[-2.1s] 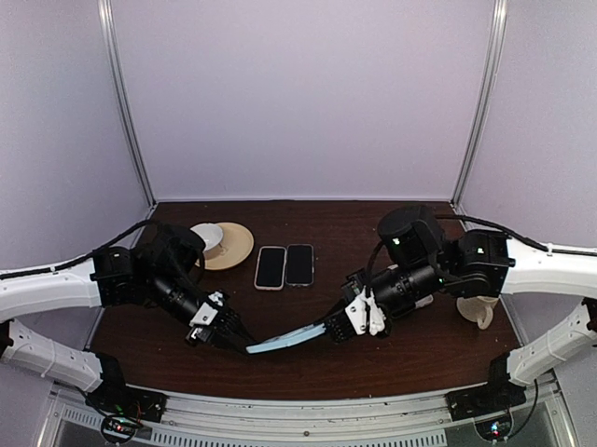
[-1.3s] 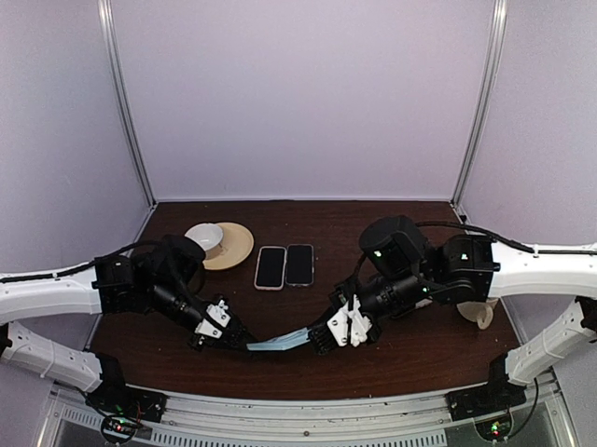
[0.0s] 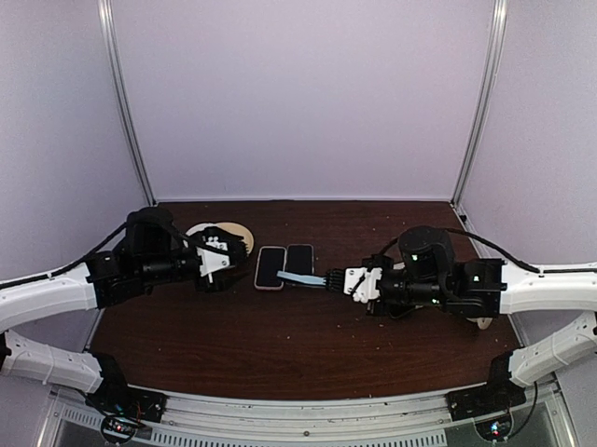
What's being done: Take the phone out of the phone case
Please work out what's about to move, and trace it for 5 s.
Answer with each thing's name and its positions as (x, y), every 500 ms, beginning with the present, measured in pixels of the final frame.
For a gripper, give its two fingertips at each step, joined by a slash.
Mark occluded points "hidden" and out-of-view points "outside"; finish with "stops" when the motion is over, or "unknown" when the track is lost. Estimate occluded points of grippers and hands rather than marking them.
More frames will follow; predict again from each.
light blue phone case: (306, 279) (315, 244) (310, 241) (291, 256) (280, 266) (275, 270) (273, 272) (270, 275) (264, 275) (261, 273) (259, 273)
black phone: (306, 281) (315, 247) (309, 243) (291, 258) (280, 268) (275, 272) (273, 274) (270, 276) (264, 276) (261, 274) (259, 276)
robot's left gripper: (241, 239)/(248, 273) (223, 215)/(240, 253) (242, 235)/(245, 274) (248, 262)/(242, 288) (244, 270)/(240, 285) (241, 278)/(236, 292) (237, 283)/(235, 290) (234, 290)/(232, 297) (231, 297)/(229, 303) (229, 300)/(227, 307) (227, 302)/(225, 308)
robot's right gripper: (334, 286)/(334, 283) (341, 256)/(343, 254) (334, 247)/(335, 244) (319, 266)/(320, 263) (311, 272)/(312, 269) (308, 274)/(308, 271) (307, 274)/(307, 271) (303, 277)/(303, 274) (297, 275)/(297, 273) (293, 270)/(293, 269) (290, 271)/(290, 270)

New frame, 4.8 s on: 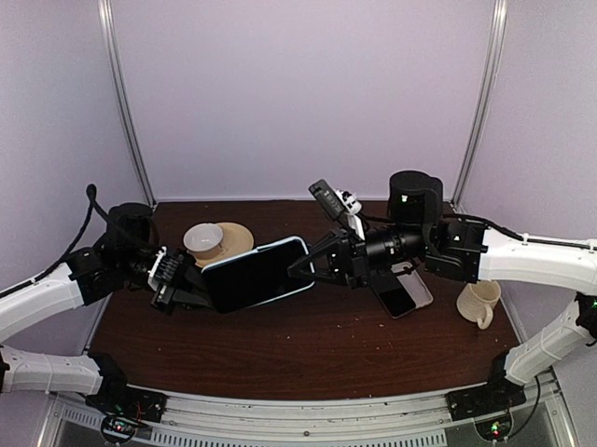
light blue phone case: (258, 273) (259, 273) (300, 257) (307, 266) (300, 271) (292, 276) (285, 276) (278, 275) (270, 272) (270, 273) (272, 284)
black phone: (258, 276) (259, 276) (300, 260) (306, 272) (298, 278) (290, 284) (283, 284) (275, 283) (267, 281) (267, 279) (268, 288)
robot's left gripper: (228, 302)/(225, 308) (231, 294)/(222, 315) (228, 276)/(221, 306) (233, 282)/(225, 311) (237, 287)/(227, 316) (238, 287)/(227, 316) (238, 288)/(227, 319) (239, 289)/(230, 316) (244, 277)/(241, 293) (244, 274)/(243, 279) (246, 283)/(245, 287)
robot's right gripper: (290, 270)/(290, 269) (291, 271)/(291, 270) (331, 259)/(331, 257) (337, 270)/(337, 268) (326, 276)/(326, 273) (321, 283)/(321, 280) (319, 287)/(319, 284) (308, 289)/(308, 286) (295, 282)/(296, 279) (293, 287)/(294, 271) (299, 306)/(307, 256)

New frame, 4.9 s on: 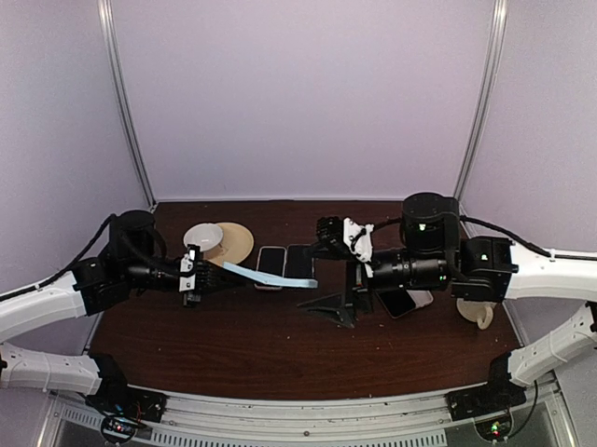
light blue phone case: (271, 277) (275, 326) (274, 334) (274, 338) (273, 342) (272, 345) (272, 345) (272, 344) (276, 339) (286, 330) (338, 312)
black phone: (268, 281) (270, 330) (269, 337) (269, 341) (268, 345) (267, 348) (267, 348) (267, 347) (266, 344) (265, 340) (264, 338)
robot's left gripper: (244, 279)/(244, 283) (250, 317)/(249, 320) (250, 323)/(249, 326) (250, 326)/(249, 329) (249, 331)/(248, 334) (248, 331)/(247, 334) (248, 332)/(247, 335) (248, 332)/(247, 335) (249, 330)/(247, 333) stops
robot's right gripper: (298, 307)/(304, 255) (294, 289)/(313, 258) (257, 314)/(286, 296) (244, 329)/(271, 316) (234, 333)/(259, 321) (243, 334)/(269, 318) (241, 337)/(260, 327) (243, 335)/(260, 325) (251, 325)/(268, 316) (260, 317)/(277, 308) (312, 298)/(334, 289)

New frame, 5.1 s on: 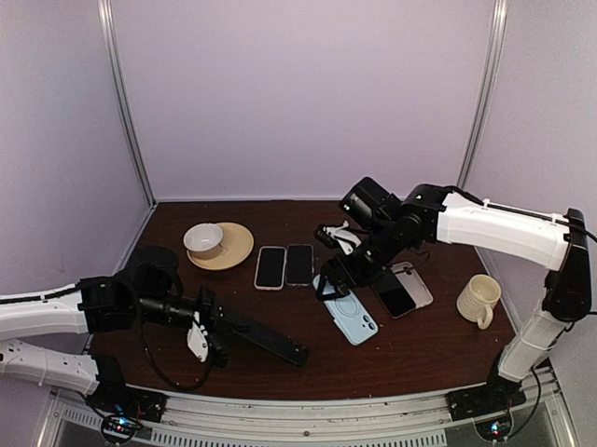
light blue phone case: (345, 309) (355, 312) (357, 315) stops
black phone: (264, 338) (264, 338) (262, 339) (262, 340) (265, 332) (272, 304) (272, 296) (272, 293) (270, 295) (282, 283) (323, 242)
robot's left gripper: (249, 327)/(247, 330) (248, 328)/(247, 331) (247, 329)/(246, 332) (247, 331)/(246, 334) (250, 321)/(249, 324) (250, 294)/(249, 298) (250, 289)/(250, 292) (250, 288)/(250, 291) (249, 291)/(249, 295) (252, 261)/(250, 301) (250, 246)/(252, 293)
robot's right gripper: (319, 296)/(342, 287) (338, 302)/(364, 291) (335, 306)/(360, 296) (333, 301)/(364, 286) (317, 307)/(336, 272) (311, 345)/(313, 290) (292, 319)/(299, 282) (293, 306)/(296, 289) (295, 300)/(295, 299) (304, 293)/(304, 293) (343, 249)/(344, 248)

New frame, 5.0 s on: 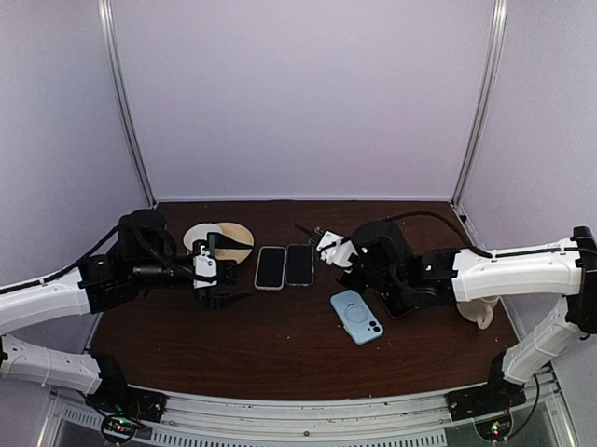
black phone: (322, 241) (346, 252) (350, 259) stops
robot's left gripper: (250, 247)/(252, 293) (246, 236)/(252, 287) (244, 234)/(251, 284) (244, 234)/(251, 284) (240, 232)/(255, 275) (241, 204)/(271, 227) (234, 261)/(270, 270) (242, 279)/(277, 286) (251, 286)/(286, 292) (250, 285)/(284, 291) (252, 280)/(282, 283)
robot's right gripper: (341, 251)/(341, 251) (362, 249)/(363, 249) (358, 260)/(358, 259) (349, 269)/(354, 263) (338, 268)/(361, 249) (348, 257)/(380, 238) (368, 264)/(401, 248) (375, 268)/(409, 254) stops

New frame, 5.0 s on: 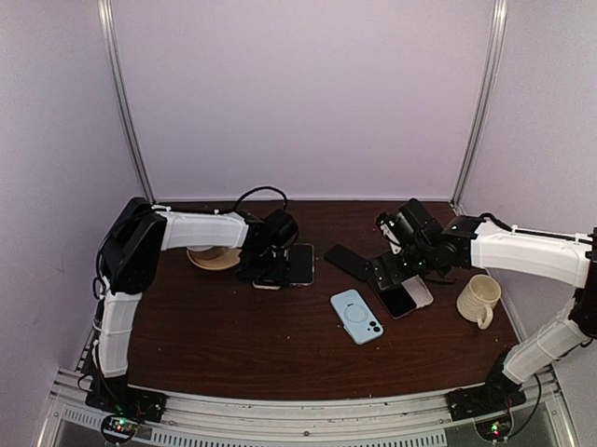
phone in pale pink case: (269, 267) (268, 266) (257, 291) (279, 297) (296, 300) (301, 302) (301, 304) (304, 312) (307, 291) (314, 262) (321, 264)
robot's left gripper: (252, 280)/(282, 283) (250, 282)/(277, 284) (231, 306)/(259, 315) (249, 308)/(273, 324) (267, 308)/(288, 329) (273, 309)/(292, 331) (273, 314)/(292, 336) (271, 310)/(293, 337) (258, 277)/(282, 311) (241, 248)/(259, 293) (254, 271)/(252, 322)
robot's right gripper: (375, 273)/(408, 258) (369, 272)/(403, 257) (351, 280)/(384, 274) (340, 289)/(369, 292) (327, 289)/(352, 297) (318, 292)/(335, 301) (319, 293)/(325, 297) (320, 296)/(320, 296) (326, 279)/(327, 279) (338, 253)/(339, 252) (341, 270)/(341, 268)

